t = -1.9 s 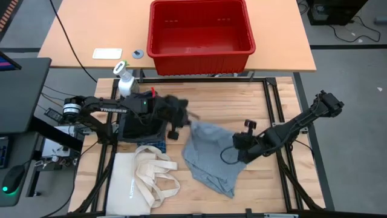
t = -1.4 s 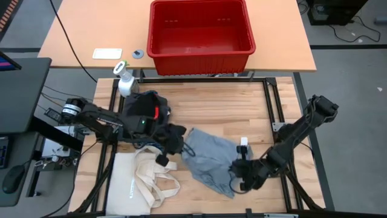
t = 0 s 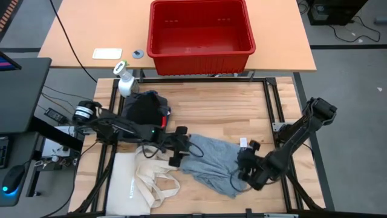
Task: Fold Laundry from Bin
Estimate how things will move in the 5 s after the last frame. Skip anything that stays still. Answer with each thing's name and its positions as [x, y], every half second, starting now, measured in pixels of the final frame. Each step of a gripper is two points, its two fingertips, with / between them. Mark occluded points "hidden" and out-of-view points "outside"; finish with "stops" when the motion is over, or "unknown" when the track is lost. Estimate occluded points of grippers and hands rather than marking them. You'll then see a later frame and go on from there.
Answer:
light blue-gray shorts: [215, 163] [215, 164] [215, 164] [215, 164] [213, 160] [212, 157] [212, 156] [212, 156] [213, 155] [216, 153] [219, 148]
robot's left gripper: [191, 146]/[189, 155] [189, 157]/[186, 165] [190, 158]/[187, 167] [194, 140]/[193, 148] [186, 133]/[186, 140] [184, 134]/[183, 141] [187, 132]/[186, 140] [186, 137]/[185, 144] [186, 158]/[184, 166] [188, 145]/[187, 154] [188, 131]/[187, 139]
robot's right gripper: [235, 162]/[237, 155] [241, 152]/[245, 146] [251, 149]/[256, 144] [238, 149]/[242, 143] [246, 152]/[249, 147] [244, 148]/[247, 144] [239, 147]/[242, 143] [234, 148]/[237, 143] [212, 176]/[211, 169] [228, 177]/[228, 170] [239, 163]/[240, 157]

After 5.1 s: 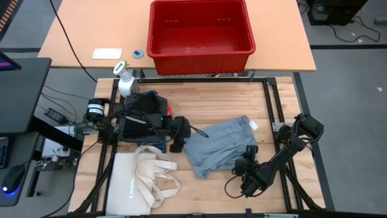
light blue-gray shorts: [220, 147] [218, 150] [218, 150] [218, 150] [218, 151] [215, 157] [213, 160] [213, 160] [213, 159] [212, 161] [212, 165]
robot's left gripper: [186, 134]/[185, 142] [187, 169]/[183, 178] [187, 162]/[182, 169] [192, 168]/[185, 171] [192, 171]/[188, 173] [196, 186]/[195, 187] [197, 179]/[197, 179] [190, 175]/[189, 176] [189, 174]/[188, 174] [186, 182]/[186, 183] [190, 184]/[190, 184]
robot's right gripper: [242, 161]/[243, 155] [256, 144]/[259, 139] [241, 164]/[243, 158] [236, 166]/[238, 160] [233, 170]/[235, 164] [230, 174]/[231, 168] [219, 187]/[220, 180] [213, 199]/[213, 188] [212, 194]/[213, 181] [215, 185]/[215, 184] [217, 187]/[217, 186]

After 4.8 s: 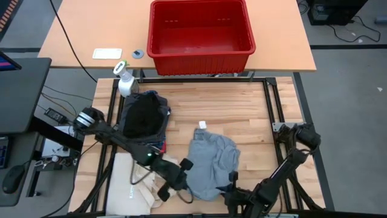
light blue-gray shorts: [212, 163] [212, 168] [211, 177] [211, 174] [210, 172] [212, 167] [212, 159] [212, 152] [213, 152] stops
robot's left gripper: [189, 188]/[188, 189] [190, 182]/[190, 183] [190, 183]/[190, 184] [190, 170]/[190, 171] [193, 160]/[193, 160] [196, 144]/[196, 144] [197, 131]/[197, 131] [195, 124]/[195, 125] [195, 120]/[196, 126] [204, 142]/[203, 150] [204, 148]/[203, 155]
robot's right gripper: [216, 189]/[216, 188] [218, 187]/[219, 186] [222, 200]/[222, 199] [226, 194]/[226, 193] [223, 188]/[223, 187] [226, 169]/[226, 168] [224, 160]/[224, 159] [224, 153]/[224, 152] [225, 155]/[226, 154] [224, 154]/[225, 153] [226, 150]/[227, 149]

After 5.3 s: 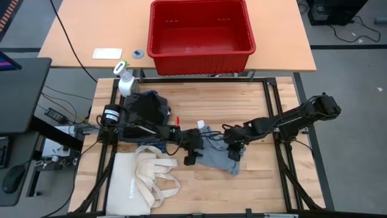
light blue-gray shorts: [217, 151] [216, 150] [215, 154] [208, 153] [206, 152] [206, 152] [208, 150] [211, 148] stops
robot's left gripper: [201, 150]/[201, 156] [197, 154]/[196, 160] [195, 159]/[194, 165] [188, 153]/[187, 161] [197, 158]/[196, 166] [194, 164]/[192, 171] [192, 138]/[191, 145] [193, 136]/[191, 143] [196, 152]/[193, 158] [200, 143]/[195, 146] [200, 151]/[200, 151]
robot's right gripper: [227, 149]/[228, 148] [227, 142]/[228, 138] [236, 130]/[242, 122] [221, 151]/[224, 141] [223, 150]/[227, 141] [223, 150]/[226, 142] [223, 147]/[226, 140] [222, 158]/[224, 151] [223, 154]/[226, 147] [222, 153]/[225, 146] [222, 159]/[224, 152]

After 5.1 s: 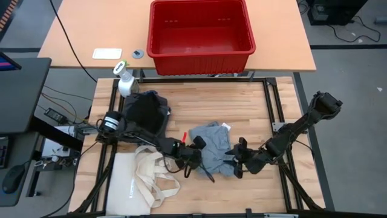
light blue-gray shorts: [212, 150] [208, 153] [205, 156] [203, 157] [207, 157] [207, 158] [201, 159] [197, 161] [193, 163] [187, 159] [181, 150]
robot's left gripper: [199, 152]/[199, 152] [197, 152]/[197, 152] [193, 156]/[191, 158] [193, 157]/[186, 164] [201, 154]/[196, 161] [198, 157]/[198, 157] [185, 156]/[185, 157] [189, 158]/[188, 159] [191, 155]/[190, 156] [186, 150]/[185, 151] [183, 147]/[183, 148]
robot's right gripper: [223, 161]/[225, 153] [220, 171]/[221, 162] [214, 173]/[215, 165] [212, 170]/[214, 161] [211, 171]/[213, 163] [214, 175]/[215, 166] [218, 172]/[219, 164] [209, 165]/[211, 157] [200, 166]/[201, 157] [187, 160]/[188, 150] [186, 155]/[188, 147]

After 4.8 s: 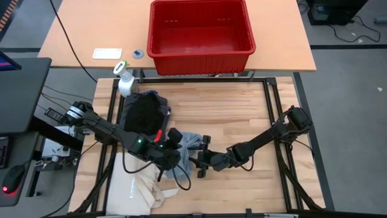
light blue-gray shorts: [183, 154] [178, 145] [162, 119] [141, 101] [145, 111] [145, 112] stops
robot's left gripper: [181, 146]/[181, 147] [183, 139]/[182, 140] [162, 109]/[162, 110] [136, 92]/[137, 93] [140, 108]/[140, 111] [136, 104]/[139, 113] [142, 125]/[142, 132] [138, 145]/[138, 150] [146, 115]/[147, 120] [148, 126]/[149, 131] [141, 128]/[142, 133]
robot's right gripper: [186, 156]/[187, 148] [184, 147]/[185, 139] [168, 120]/[169, 111] [142, 106]/[142, 98] [155, 118]/[155, 111] [169, 116]/[168, 109] [175, 131]/[174, 124] [174, 134]/[173, 128] [163, 113]/[162, 106] [158, 106]/[158, 99] [152, 107]/[151, 100]

